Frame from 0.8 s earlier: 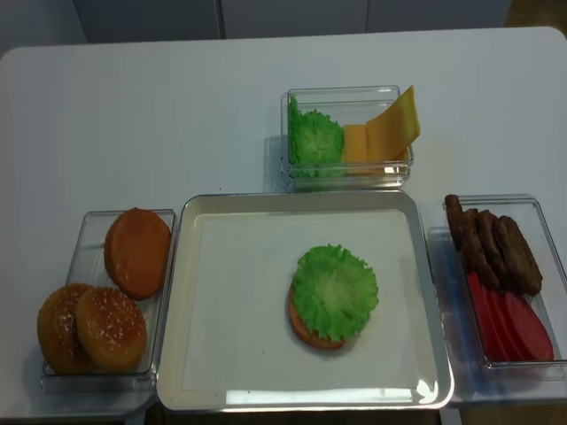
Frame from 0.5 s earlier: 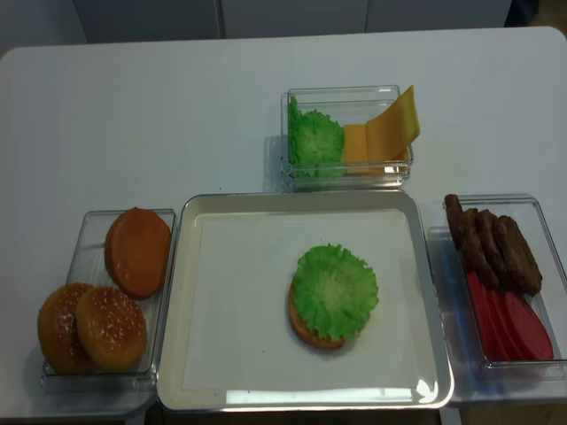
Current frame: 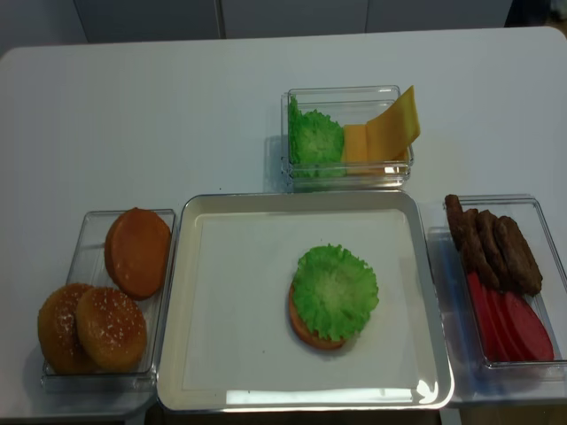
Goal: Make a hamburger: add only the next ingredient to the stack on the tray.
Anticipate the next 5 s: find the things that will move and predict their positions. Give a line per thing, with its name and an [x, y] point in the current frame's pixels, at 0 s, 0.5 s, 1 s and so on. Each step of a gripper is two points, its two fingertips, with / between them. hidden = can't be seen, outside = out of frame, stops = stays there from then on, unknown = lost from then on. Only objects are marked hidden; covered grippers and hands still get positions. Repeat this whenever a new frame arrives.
red tomato slice: [479, 306] [479, 306] [479, 306] [479, 306] [479, 306] [479, 306] [479, 306] [481, 306] [492, 283] [508, 250] [442, 243]
black robot gripper: outside outside outside [517, 295]/[532, 292] [482, 301]/[499, 298] [468, 302]/[485, 299] [473, 302]/[483, 299] [476, 299]/[484, 296] [490, 268]/[498, 266] [508, 228]/[517, 225] [443, 224]/[452, 221]

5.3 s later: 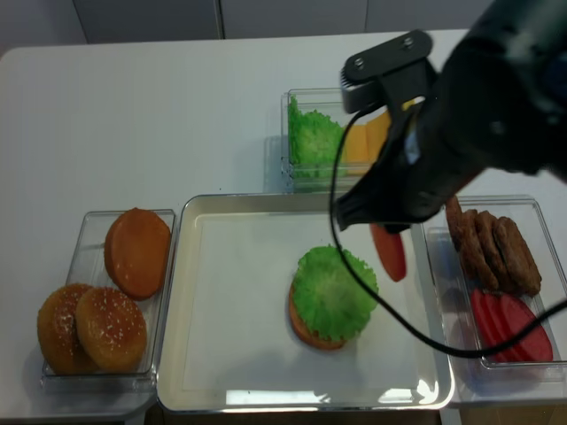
red tomato slice: [387, 245] [350, 264] [351, 267] [352, 271] [353, 274] [347, 280] [335, 292] stops
black robot gripper: [388, 230]/[398, 228] [340, 257]/[348, 252] [341, 260]/[349, 255] [341, 263]/[349, 258] [341, 267]/[350, 261] [328, 280]/[338, 273] [312, 293]/[331, 276] [379, 283]/[400, 267] [474, 266]/[492, 256] [549, 252]/[565, 248] outside

